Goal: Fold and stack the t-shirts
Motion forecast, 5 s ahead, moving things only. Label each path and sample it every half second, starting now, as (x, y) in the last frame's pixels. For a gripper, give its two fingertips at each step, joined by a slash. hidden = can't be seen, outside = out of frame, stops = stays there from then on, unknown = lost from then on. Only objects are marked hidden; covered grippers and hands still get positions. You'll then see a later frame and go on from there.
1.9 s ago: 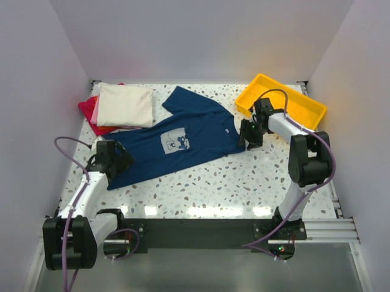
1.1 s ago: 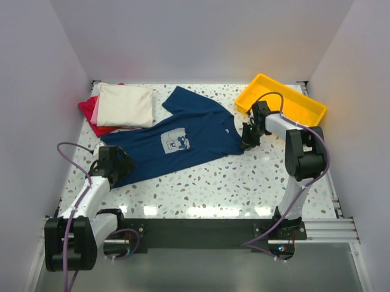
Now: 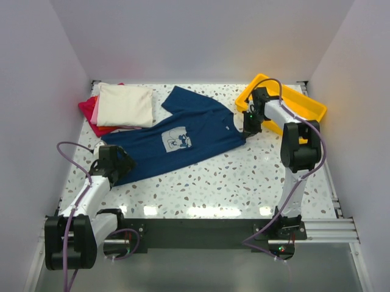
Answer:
navy blue printed t-shirt: (180, 137) (180, 138) (180, 138) (181, 140) (185, 148) (189, 159) (189, 159) (190, 162) (192, 168) (194, 174) (194, 174)
robot's left gripper: (117, 177)/(133, 164) (117, 178)/(132, 165) (123, 162)/(139, 151) (128, 164)/(144, 154) (129, 168)/(145, 157) (129, 176)/(146, 164) (135, 154)/(151, 143) (137, 157)/(153, 148) (137, 165)/(153, 156) (136, 168)/(153, 158) (123, 139)/(141, 131)
robot's right gripper: (243, 138)/(243, 138) (245, 135)/(253, 136) (207, 129)/(214, 129) (209, 141)/(216, 142) (221, 162)/(228, 163) (232, 175)/(241, 175) (219, 147)/(227, 148) (220, 156)/(228, 157) (225, 166)/(233, 167) (229, 169)/(238, 170) (221, 119)/(229, 120)

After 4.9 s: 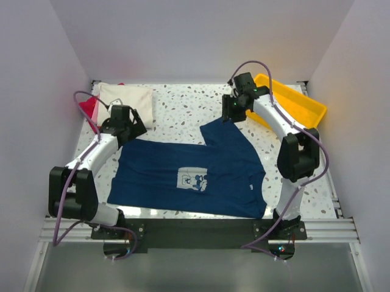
navy blue printed t-shirt: (194, 174) (194, 174) (194, 174) (194, 174) (194, 174) (194, 174) (194, 174) (194, 174) (193, 166) (193, 162) (190, 166)
robot's left gripper: (124, 139)/(142, 130) (120, 139)/(139, 130) (119, 141)/(137, 132) (117, 142)/(134, 134) (118, 145)/(128, 140) (120, 143)/(127, 139) (123, 141)/(127, 139) (126, 138)/(126, 138) (126, 126)/(126, 126) (127, 126)/(127, 126) (123, 134)/(123, 134)
robot's right gripper: (222, 122)/(230, 122) (220, 115)/(228, 114) (221, 116)/(229, 115) (224, 116)/(225, 116) (226, 119)/(226, 119) (226, 122)/(226, 122) (226, 122)/(226, 122) (227, 124)/(227, 124) (230, 103)/(231, 103) (228, 105)/(228, 105) (236, 123)/(236, 123)

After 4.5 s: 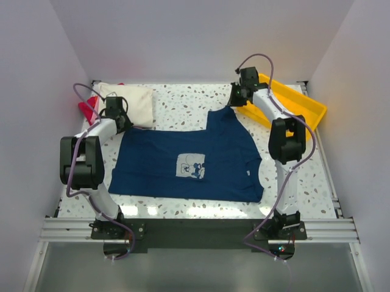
navy blue printed t-shirt: (193, 162) (189, 166) (188, 170) (188, 173) stops
robot's left gripper: (127, 126)/(127, 126) (123, 134)/(123, 134) (120, 142)/(120, 142) (117, 148)/(117, 148) (110, 160)/(120, 153) (108, 159)/(123, 149) (114, 169)/(127, 159) (115, 169)/(127, 160) (115, 169)/(127, 160) stops
robot's right gripper: (228, 105)/(228, 105) (236, 123)/(236, 123) (243, 150)/(243, 150) (247, 162)/(247, 162) (248, 174)/(249, 174) (237, 175)/(248, 176) (226, 162)/(235, 163) (228, 159)/(235, 160) (230, 162)/(231, 162) (228, 165)/(228, 165) (217, 176)/(217, 176)

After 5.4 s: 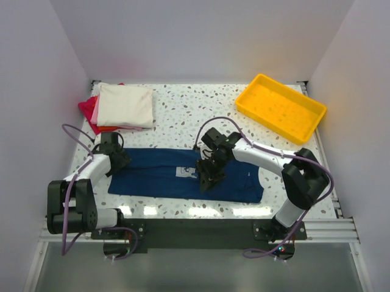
robot's left gripper: (113, 171)/(125, 163) (112, 170)/(124, 162) (115, 168)/(122, 163) (116, 167)/(121, 163) (116, 167)/(121, 163) (116, 165)/(121, 161) (106, 159)/(122, 150) (120, 150)/(135, 141) (124, 149)/(138, 139) (123, 149)/(136, 139) (119, 152)/(135, 142)
robot's right gripper: (201, 191)/(208, 189) (221, 173)/(231, 173) (241, 173)/(250, 175) (243, 173)/(249, 175) (245, 175)/(245, 175) (248, 177)/(249, 178) (249, 158)/(257, 161) (251, 154)/(259, 157) (254, 156)/(254, 156) (257, 156)/(257, 156) (255, 153)/(265, 157)

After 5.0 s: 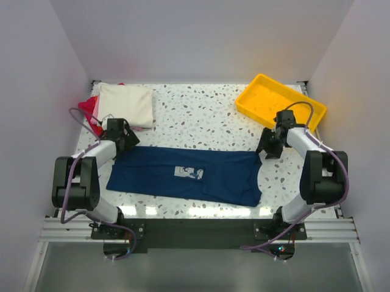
navy blue printed t-shirt: (187, 175) (187, 175) (186, 173) (187, 167) (186, 161) (186, 161) (186, 161) (184, 157) (184, 149) (185, 148) (183, 151)
robot's left gripper: (119, 152)/(135, 142) (129, 141)/(147, 134) (136, 155)/(153, 148) (129, 165)/(147, 157) (124, 165)/(143, 157) (131, 165)/(150, 158) (130, 169)/(149, 162) (133, 172)/(151, 164) (144, 174)/(162, 168) (153, 180)/(171, 176) (147, 187)/(167, 182)
robot's right gripper: (255, 153)/(265, 157) (239, 149)/(250, 152) (230, 154)/(241, 157) (223, 134)/(233, 137) (210, 121)/(220, 123) (208, 117)/(218, 119) (211, 131)/(221, 133) (206, 122)/(216, 124) (198, 109)/(208, 111) (193, 106)/(202, 109) (194, 103)/(205, 106)

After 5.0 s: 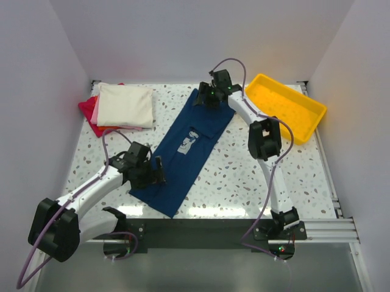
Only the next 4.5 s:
navy blue printed t-shirt: (183, 151) (183, 151) (185, 150) (188, 148) (192, 146) stops
robot's left gripper: (147, 187)/(166, 182) (152, 189)/(171, 185) (158, 192)/(176, 188) (171, 193)/(187, 188) (187, 192)/(203, 188) (184, 180)/(201, 181) (160, 177)/(179, 177) (154, 186)/(171, 185) (153, 194)/(169, 193) (157, 199)/(168, 198)
robot's right gripper: (194, 105)/(204, 107) (199, 107)/(210, 109) (202, 119)/(213, 121) (197, 110)/(207, 112) (194, 105)/(205, 108) (195, 104)/(205, 107) (210, 119)/(223, 119) (217, 193)/(229, 191) (208, 207)/(218, 204) (211, 206)/(212, 206)

